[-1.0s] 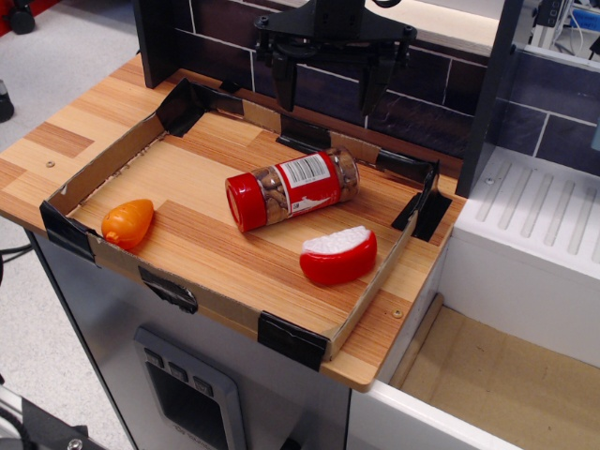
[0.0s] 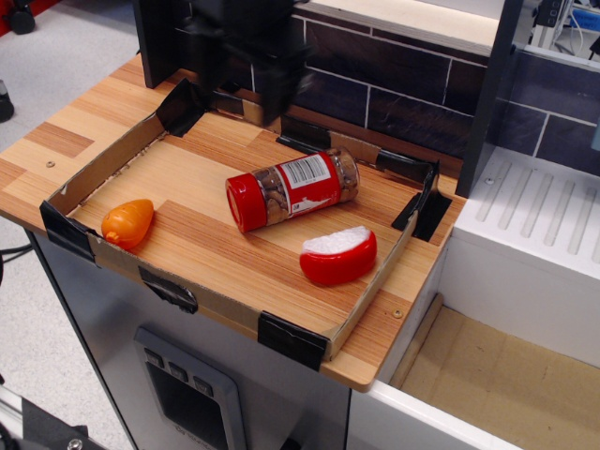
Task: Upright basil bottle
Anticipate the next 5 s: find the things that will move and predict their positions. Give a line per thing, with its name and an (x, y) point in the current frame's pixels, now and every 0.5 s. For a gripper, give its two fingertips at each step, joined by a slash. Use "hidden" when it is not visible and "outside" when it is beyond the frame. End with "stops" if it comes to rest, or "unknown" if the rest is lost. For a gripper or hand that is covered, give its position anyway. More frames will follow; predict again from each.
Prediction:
spice bottle with red cap and label: (292, 190) (292, 190) (292, 190) (293, 190) (293, 190) (289, 184) (269, 159) (240, 142) (220, 129) (225, 139) (223, 140)
black robot gripper: (210, 96)/(269, 124) (214, 129)/(248, 172) (217, 155)/(247, 198) (220, 181)/(249, 226) (220, 194)/(249, 241) (217, 188)/(247, 232) (202, 151)/(236, 190) (189, 113)/(225, 153) (197, 80)/(235, 117) (210, 72)/(254, 110) (217, 37)/(268, 74)

